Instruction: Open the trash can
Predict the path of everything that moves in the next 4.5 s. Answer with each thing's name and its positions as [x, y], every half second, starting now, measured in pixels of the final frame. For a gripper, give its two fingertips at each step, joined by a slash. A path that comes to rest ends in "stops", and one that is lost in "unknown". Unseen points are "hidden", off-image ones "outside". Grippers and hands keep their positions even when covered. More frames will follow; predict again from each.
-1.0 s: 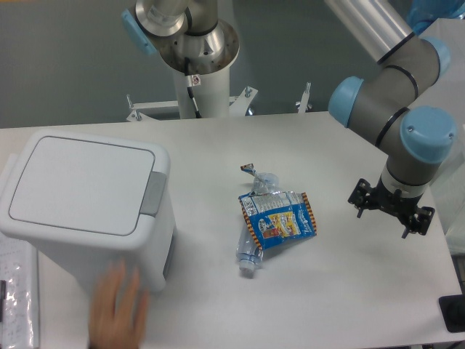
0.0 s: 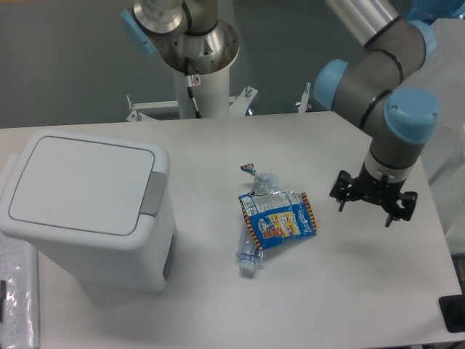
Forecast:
white trash can lid: [82, 185] [82, 185] [82, 185] [82, 185] [82, 185] [82, 185] [35, 157] [20, 150] stops
gripper: [389, 221]/[346, 206] [367, 218]/[317, 211] [315, 214]/[262, 207] [245, 210]/[190, 195] [219, 210]/[166, 193] [212, 213]/[161, 196] [212, 214]/[161, 197] [232, 217]/[178, 200] [344, 258]/[294, 248] [386, 258]/[339, 248]

